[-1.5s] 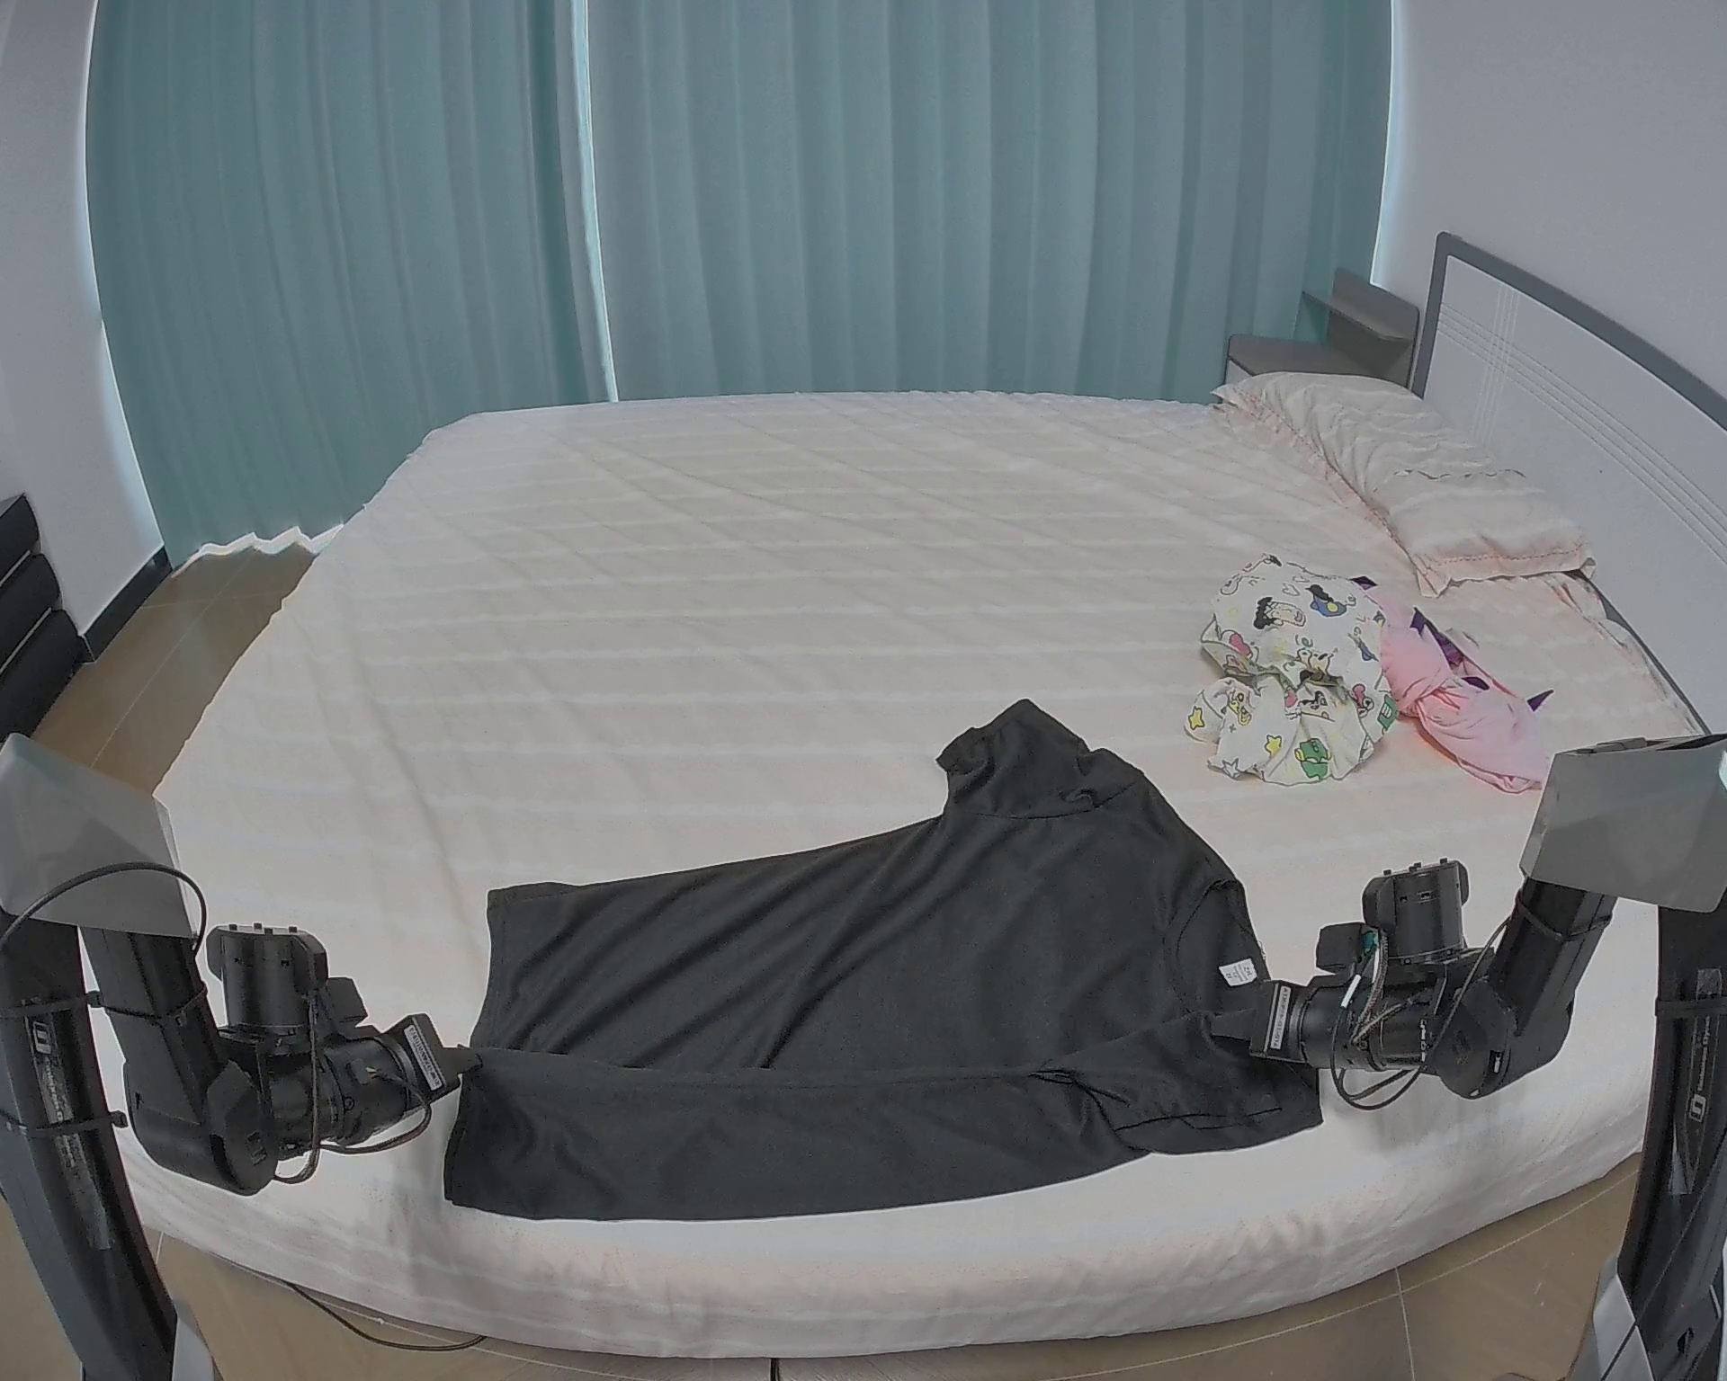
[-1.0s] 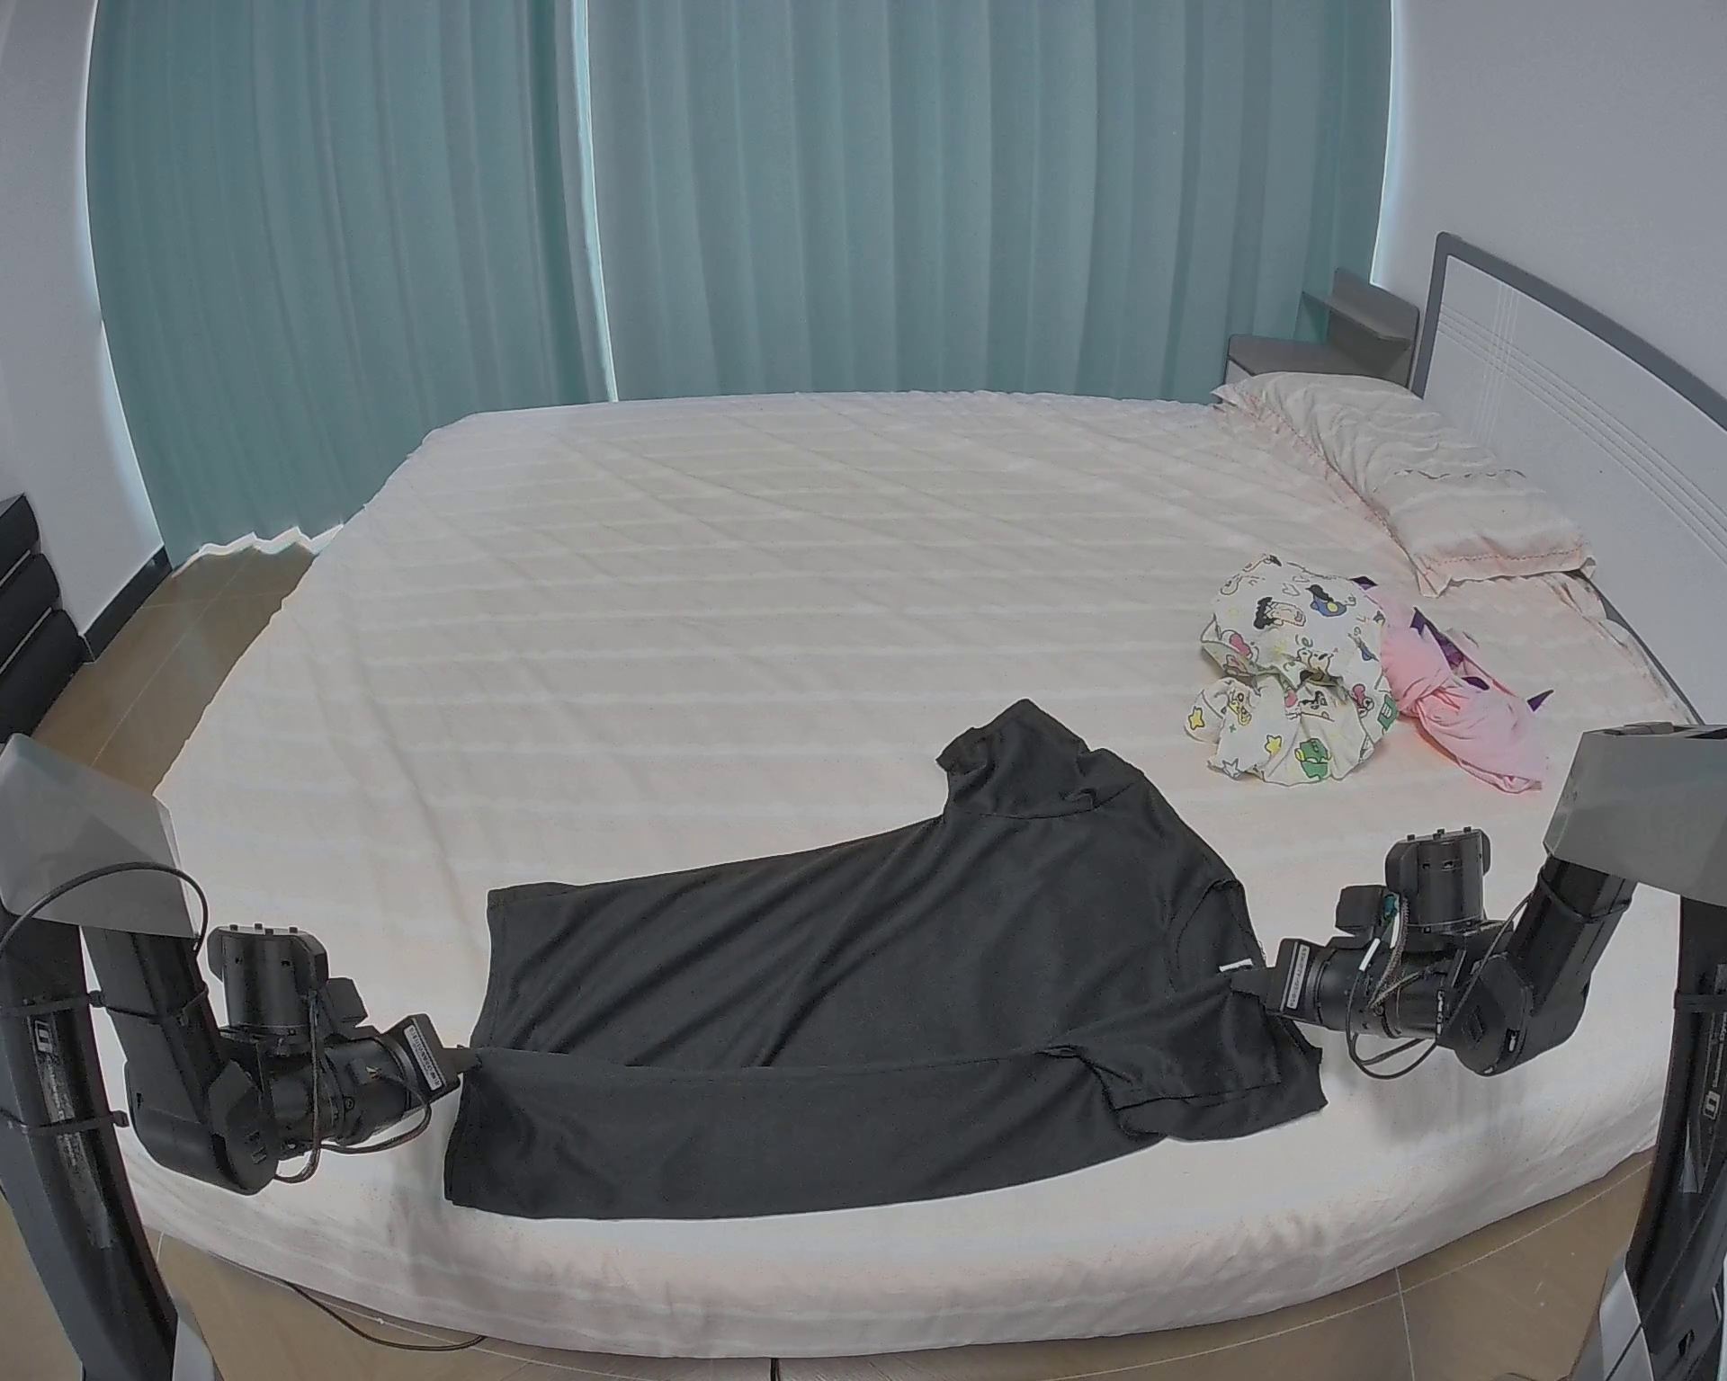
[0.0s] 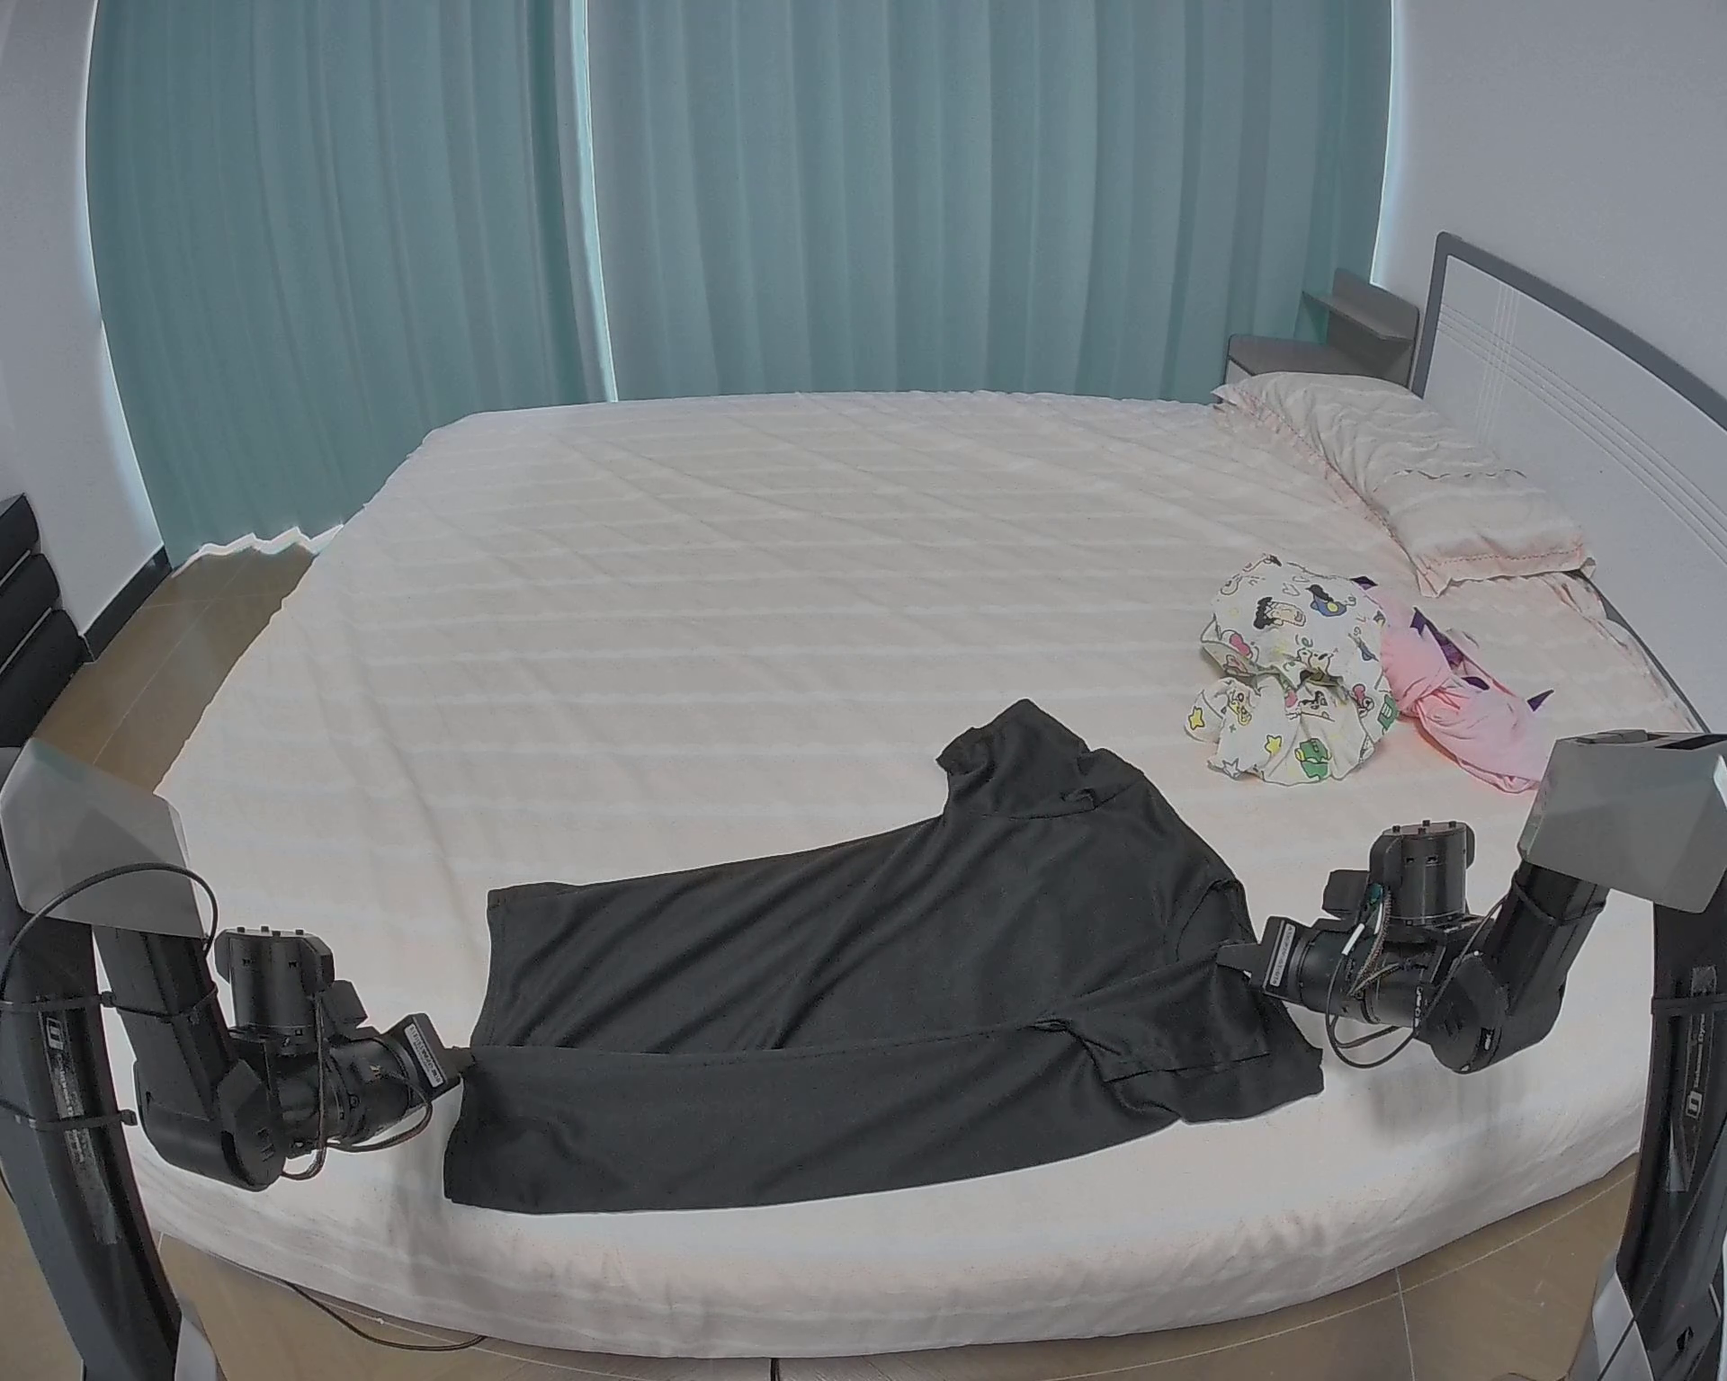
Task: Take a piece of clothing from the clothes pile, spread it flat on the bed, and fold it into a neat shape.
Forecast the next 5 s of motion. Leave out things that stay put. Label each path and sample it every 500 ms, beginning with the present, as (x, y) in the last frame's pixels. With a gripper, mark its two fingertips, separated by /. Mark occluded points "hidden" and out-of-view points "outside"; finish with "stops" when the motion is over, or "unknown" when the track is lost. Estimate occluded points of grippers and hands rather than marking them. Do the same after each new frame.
black T-shirt: (909, 993) (909, 993) (909, 993) (911, 1032) (913, 1074) (900, 1087) (853, 1090) (850, 1095) (850, 1095) (840, 1089) (831, 1082)
robot's left gripper: (462, 1060)/(466, 1057) (469, 1073)/(477, 1068) (431, 1093)/(509, 1043) (398, 1080)/(468, 1021) (396, 1072)/(461, 1004) (405, 1075)/(469, 1006) (396, 1010)/(459, 942) (390, 982)/(466, 936) (415, 994)/(469, 962) (408, 949)/(412, 946) (385, 931)/(389, 928)
robot's right gripper: (1224, 952)/(1227, 953) (1217, 964)/(1221, 966) (1212, 905)/(1274, 960) (1237, 884)/(1294, 947) (1231, 888)/(1289, 950) (1226, 894)/(1285, 956) (1214, 901)/(1274, 961) (1210, 908)/(1271, 967) (1206, 911)/(1268, 970) (1193, 902)/(1256, 960) (1127, 839)/(1199, 893)

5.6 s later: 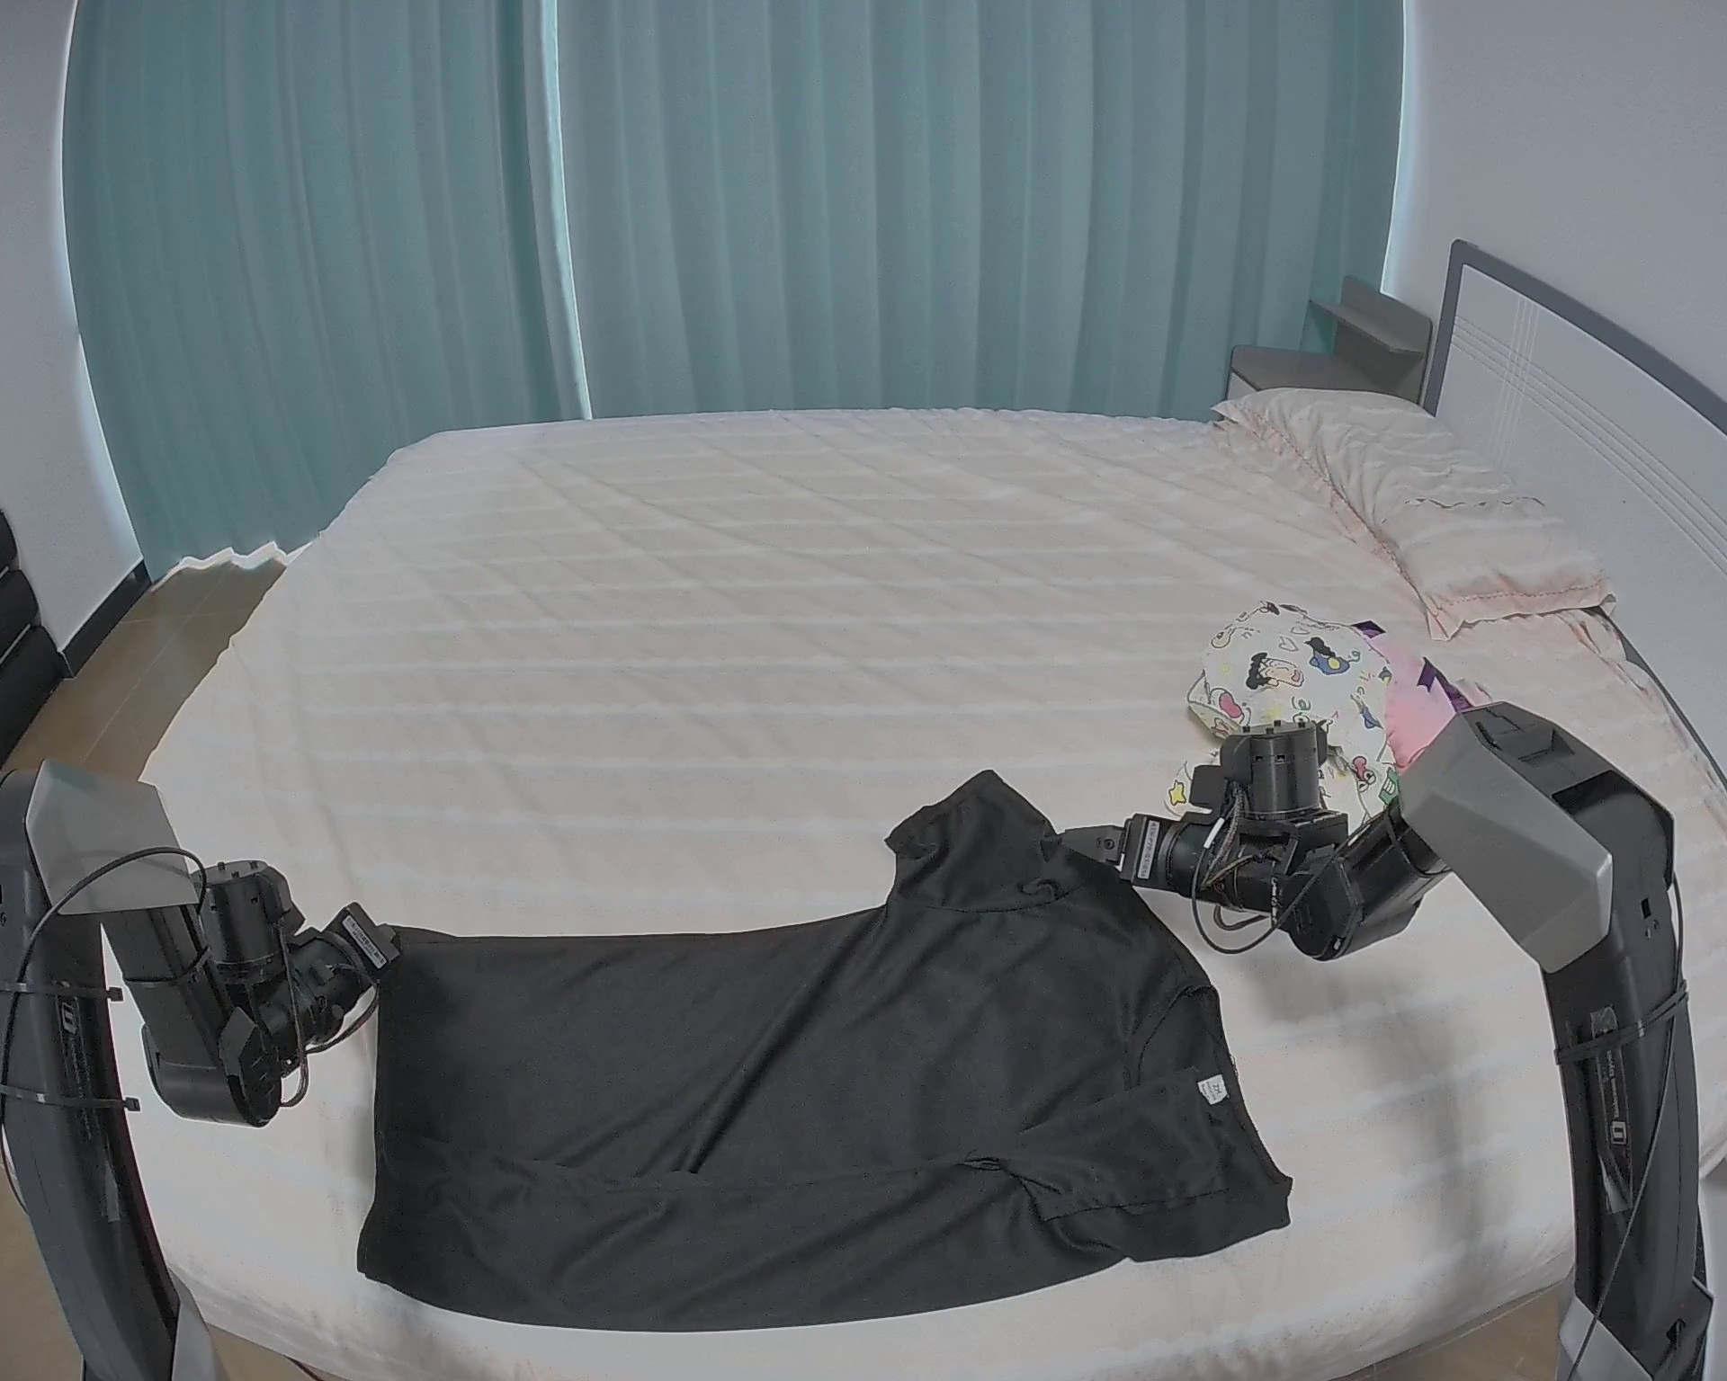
robot's left gripper: (383, 935)/(387, 932) (384, 935)/(387, 931) (379, 930)/(383, 926) (360, 911)/(364, 908) (342, 894)/(345, 890) (335, 891)/(338, 887) (342, 902)/(345, 898) (344, 911)/(348, 907) (348, 896)/(351, 892) (335, 887)/(338, 884) (332, 926)/(336, 923)
robot's right gripper: (1071, 834)/(1155, 850) (1057, 849)/(1102, 856) (1104, 824)/(1109, 826) (1103, 829)/(1108, 830) (1088, 813)/(1094, 814) (1107, 814)/(1113, 815) (1129, 821)/(1134, 822) (1142, 838)/(1147, 839) (1149, 804)/(1154, 806) (1149, 802)/(1154, 804) (1166, 855)/(1172, 856)

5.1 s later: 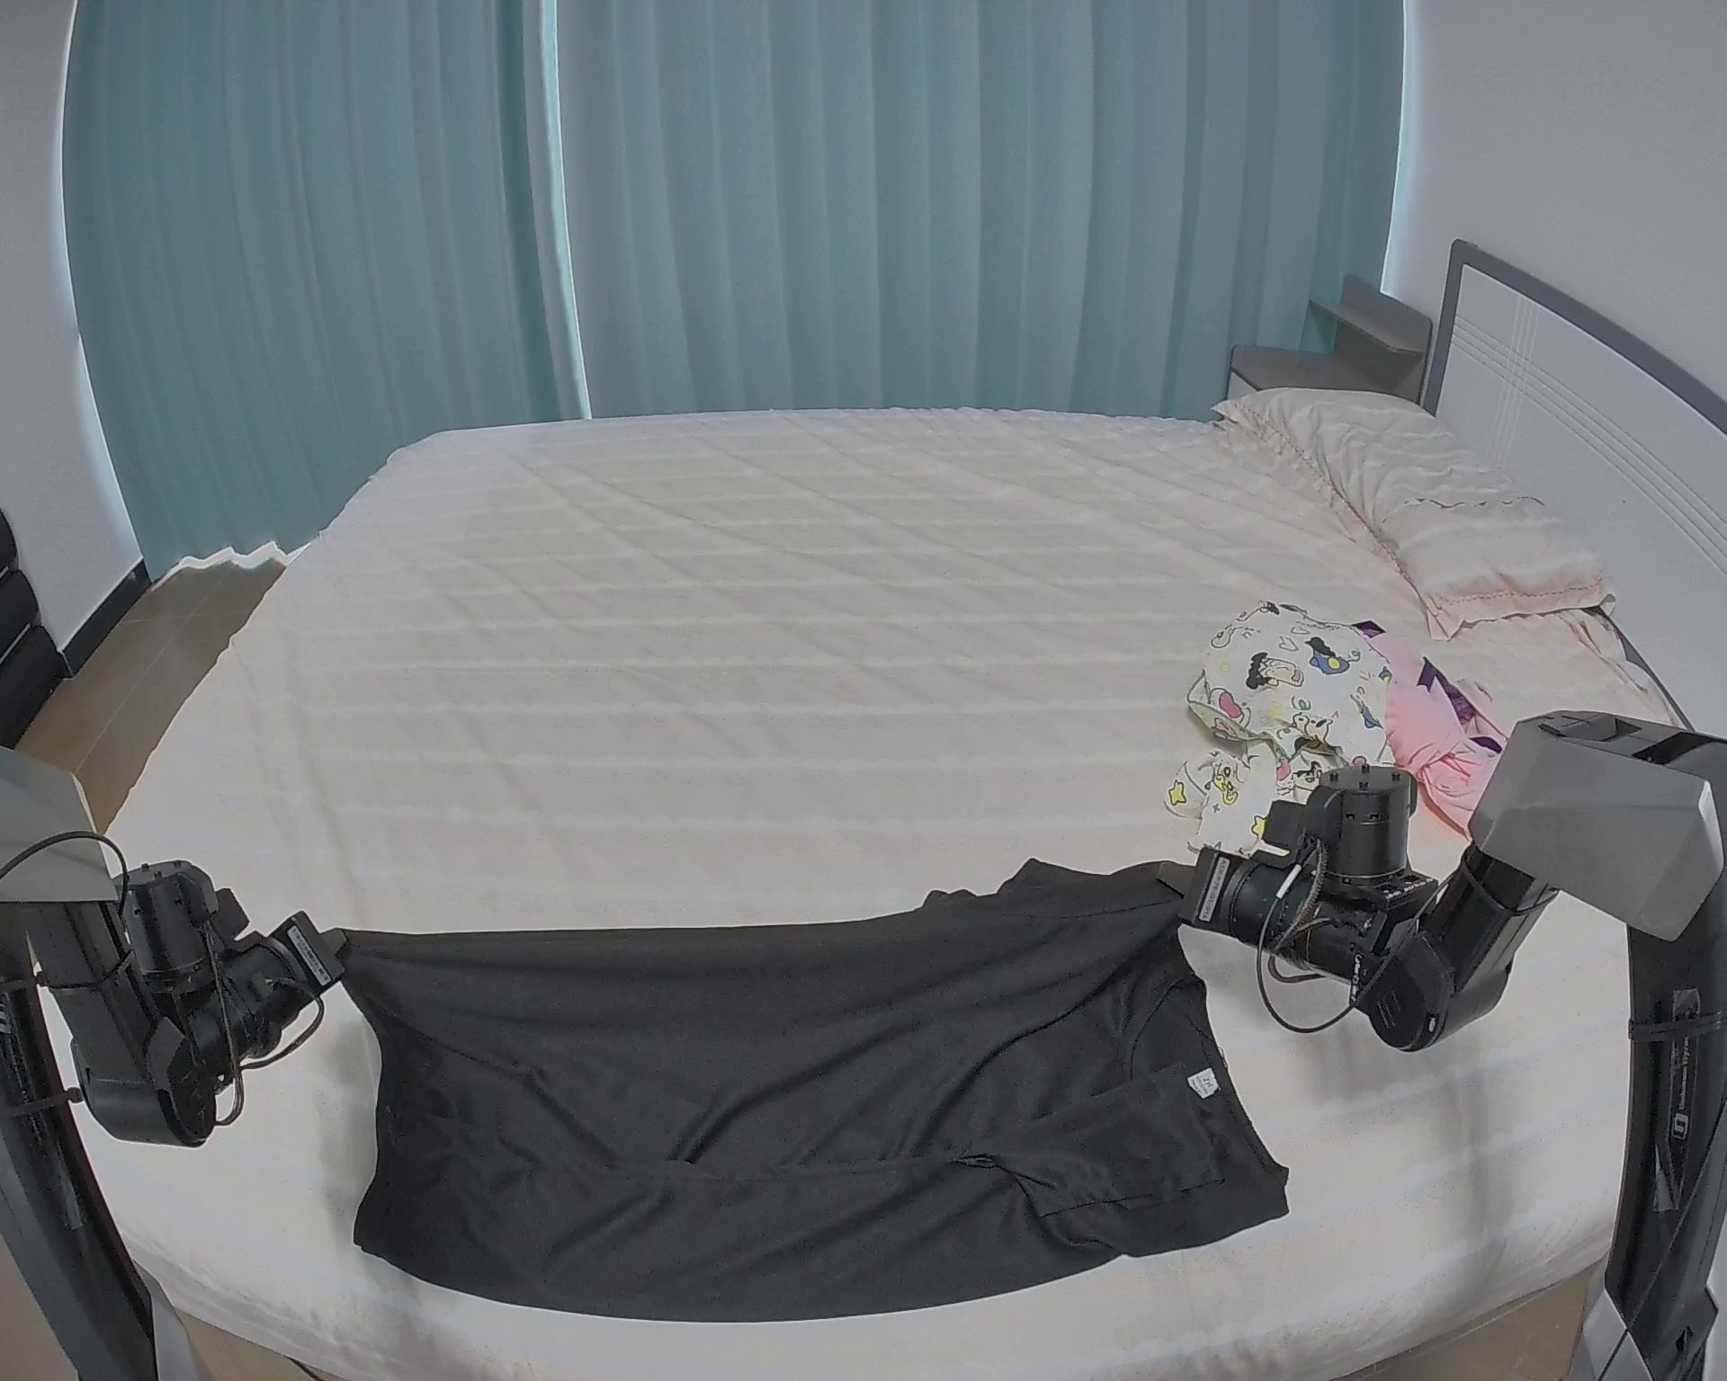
black T-shirt: (823, 1084) (845, 1136) (845, 1144) stops
robot's left gripper: (334, 940)/(338, 937) (355, 1039)/(360, 1036) (364, 1111)/(386, 1103) (312, 1124)/(388, 1089) (350, 1098)/(384, 1014) (389, 1078)/(432, 996) (402, 1091)/(447, 1011) stops
robot's right gripper: (1169, 867)/(1174, 869) (1182, 977)/(1188, 977) (1184, 1040)/(1198, 1040) (1168, 993)/(1254, 1007) (1100, 955)/(1180, 986) (1078, 975)/(1158, 1003) (1103, 1003)/(1152, 1015) (1156, 1050)/(1160, 1051) (1177, 1055)/(1182, 1056) (1195, 1074)/(1200, 1074) (1169, 1077)/(1239, 1077)

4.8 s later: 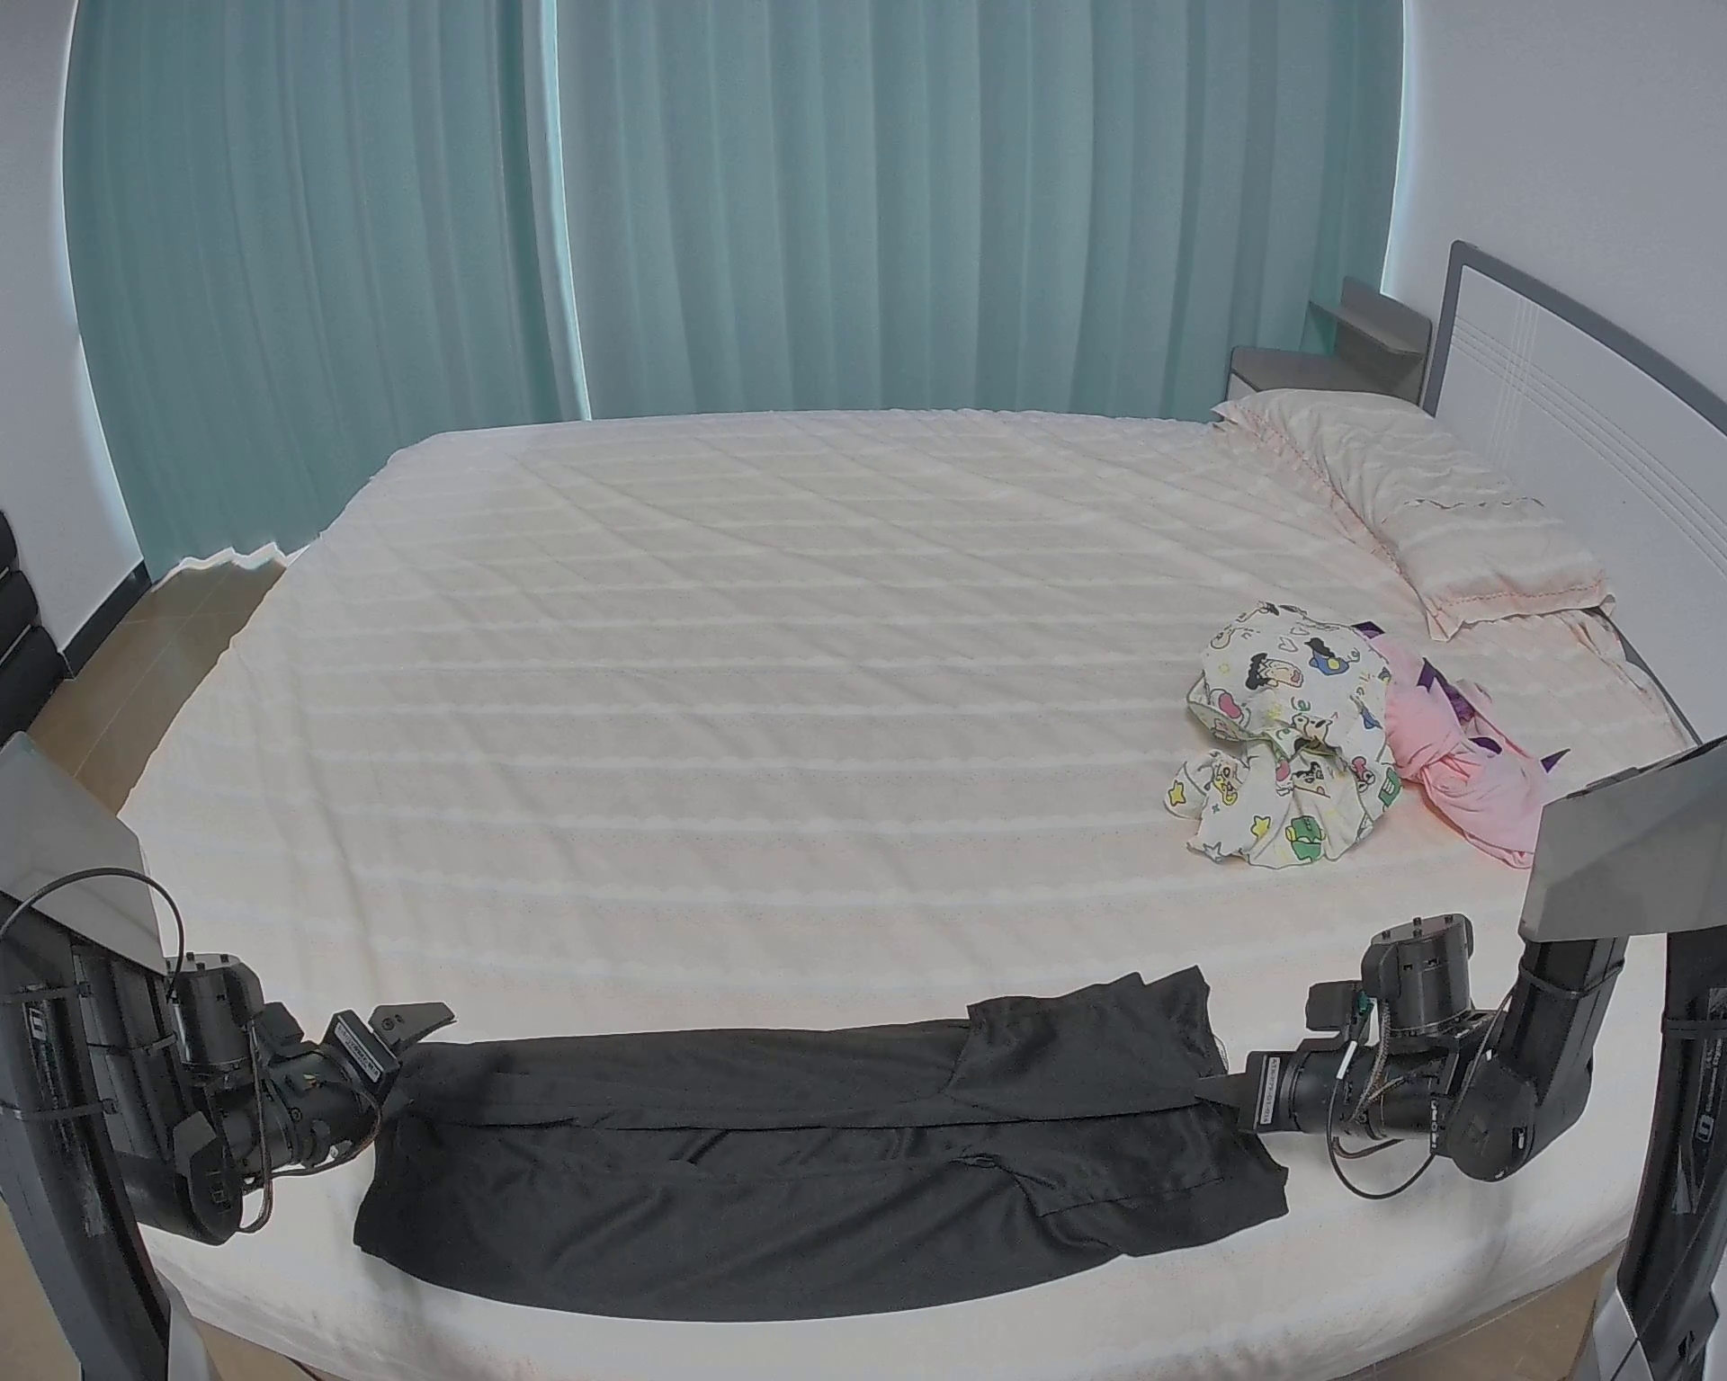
black T-shirt: (837, 1152) (837, 1152) (837, 1098) (837, 1070) stops
robot's left gripper: (401, 1094)/(446, 1013) (389, 1114)/(434, 1032) (369, 1108)/(414, 1026) (344, 1152)/(412, 1088) (360, 1167)/(430, 1118) (378, 1189)/(383, 1187) (333, 1194)/(406, 1160) (335, 1111)/(398, 1042) (387, 1083)/(451, 1018) (386, 1092)/(451, 1038) (415, 1096)/(419, 1092)
robot's right gripper: (1200, 1082)/(1212, 1082) (1170, 1052)/(1256, 1056) (1182, 1026)/(1266, 1037) (1182, 1026)/(1265, 1038) (1180, 1030)/(1263, 1042) (1179, 1031)/(1262, 1043) (1178, 1032)/(1262, 1044) (1176, 1035)/(1259, 1046) (1169, 1045)/(1254, 1055) (1169, 1046)/(1253, 1056) (1170, 1028)/(1254, 1040)

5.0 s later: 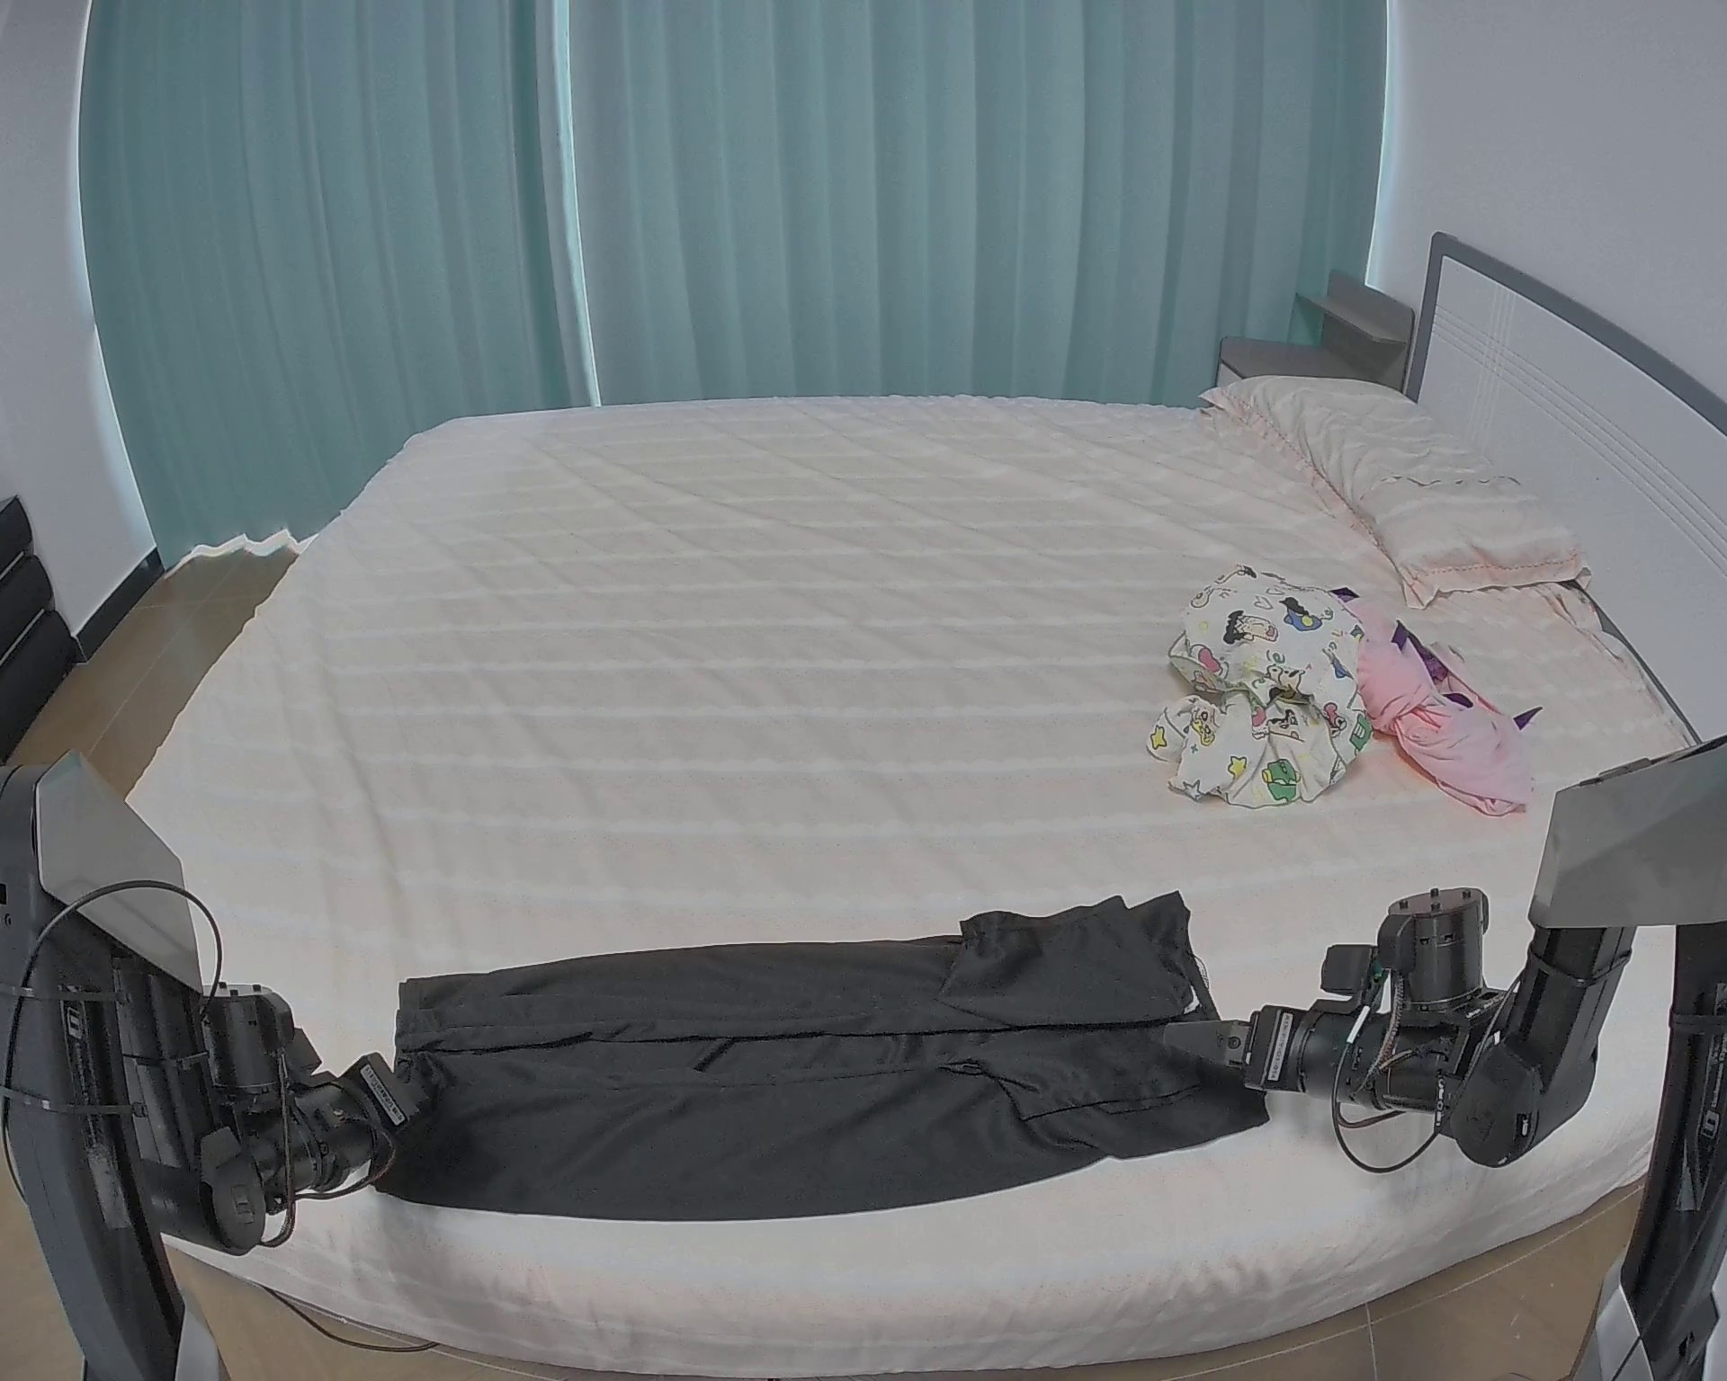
robot's left gripper: (415, 1096)/(419, 1092) (405, 1105)/(409, 1102) (403, 1108)/(407, 1104) (403, 1109)/(407, 1106) (387, 1104)/(390, 1101) (380, 1096)/(387, 1089) (384, 1089)/(443, 1028) (390, 1096)/(454, 1050) (404, 1086)/(408, 1083) (389, 1099)/(393, 1095) (349, 1121)/(414, 1061)
robot's right gripper: (1170, 1028)/(1254, 1040) (1134, 1022)/(1217, 1034) (1114, 1033)/(1197, 1033) (1170, 1013)/(1175, 1013) (1189, 1000)/(1194, 1000) (1155, 1022)/(1201, 1024) (1139, 1024)/(1218, 1028) (1138, 1025)/(1217, 1030) (1136, 1026)/(1215, 1031) (1137, 1026)/(1215, 1031) (1174, 1034)/(1179, 1034)

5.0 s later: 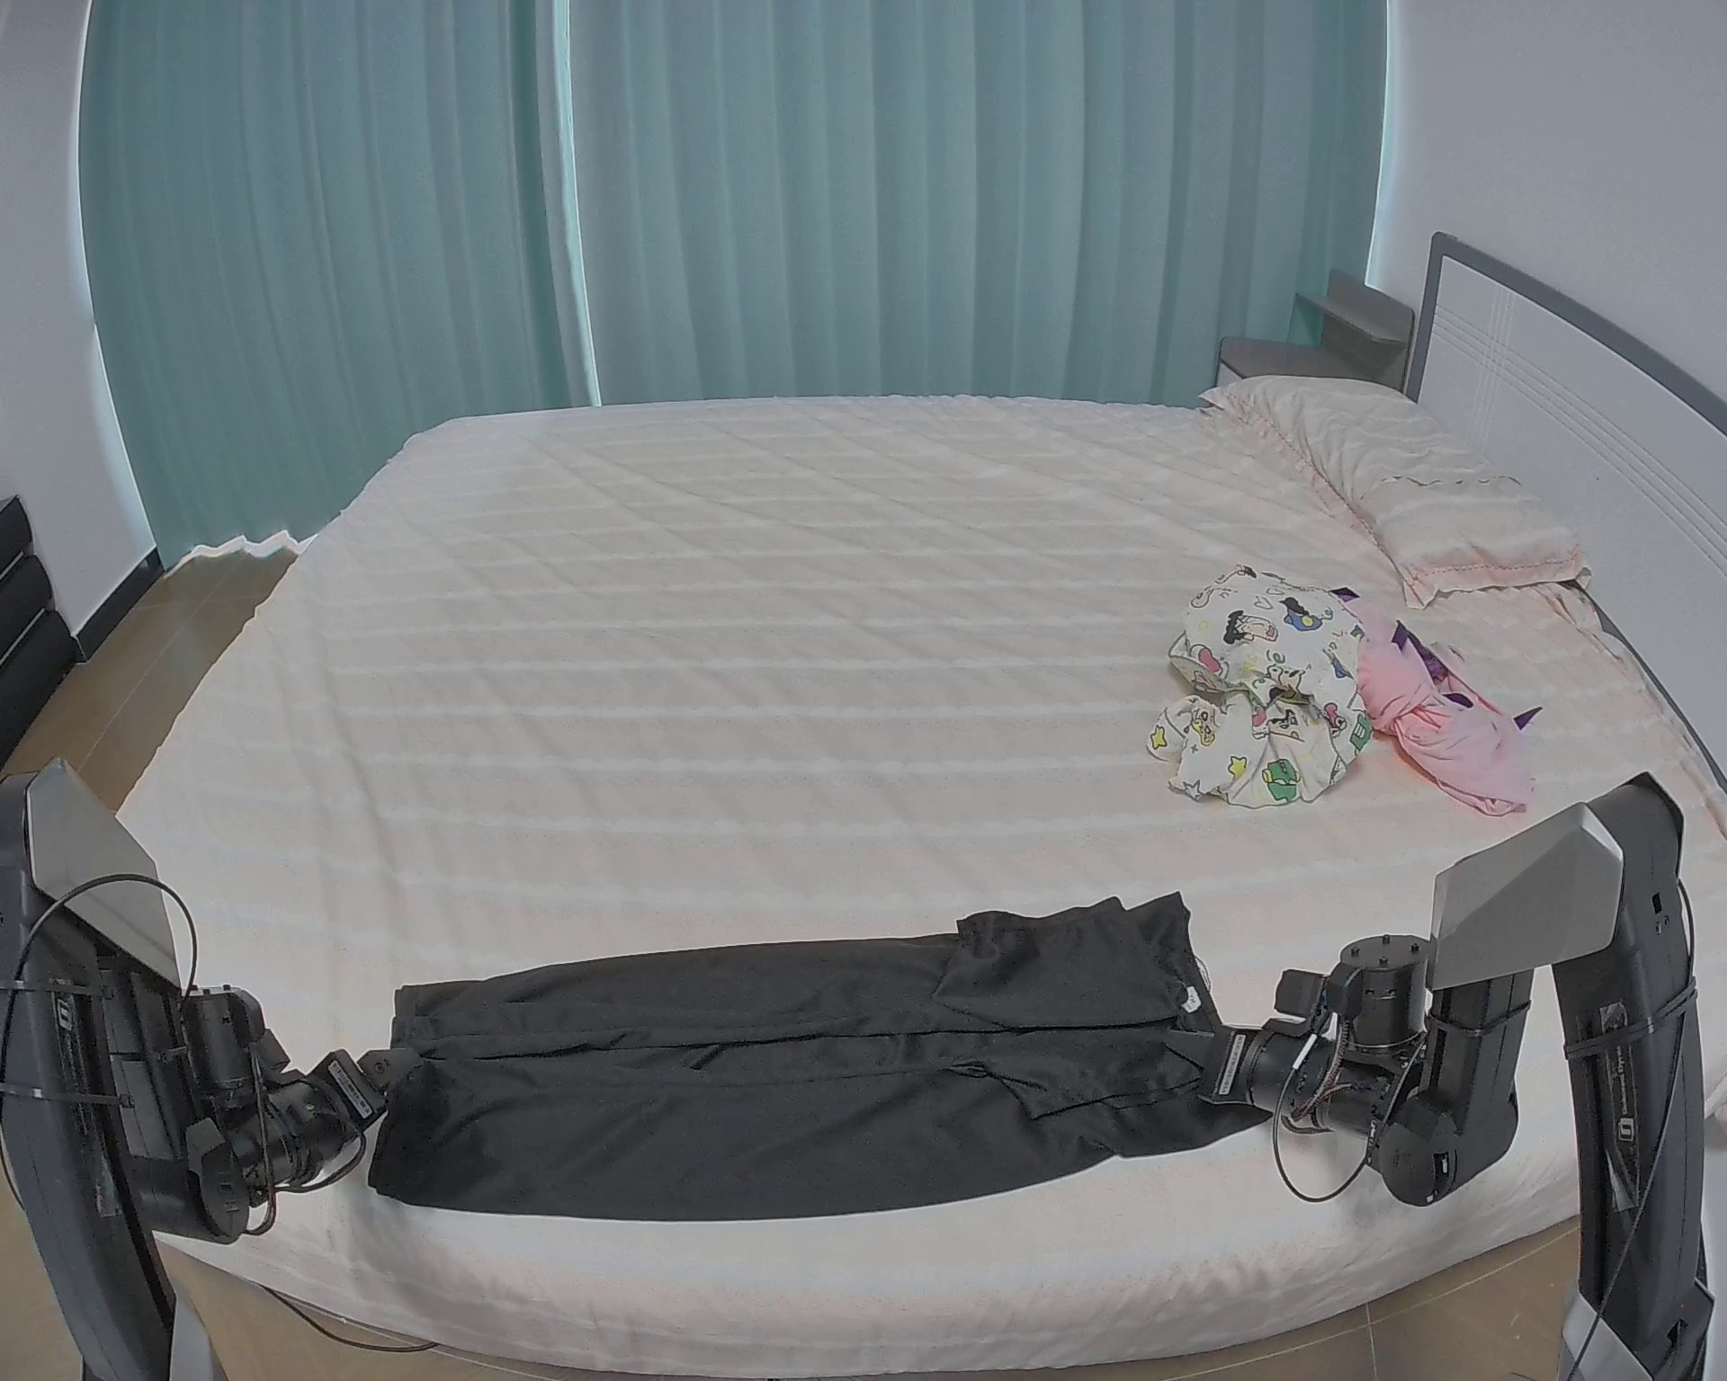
robot's left gripper: (349, 1121)/(414, 1061) (338, 1073)/(385, 997) (373, 1044)/(436, 979) (387, 1064)/(436, 1026) (392, 1056)/(396, 1053) (388, 1045)/(392, 1042) (388, 1044)/(392, 1041) (376, 1045)/(380, 1042) (378, 1074)/(386, 1068) (336, 1071)/(397, 1004) (395, 1042)/(459, 975)
robot's right gripper: (1174, 1034)/(1179, 1034) (1172, 985)/(1247, 1004) (1185, 969)/(1256, 995) (1180, 977)/(1253, 1003) (1177, 940)/(1245, 975) (1120, 952)/(1194, 982) (1147, 985)/(1157, 990) (1181, 981)/(1186, 983) (1183, 1010)/(1188, 1011) stops

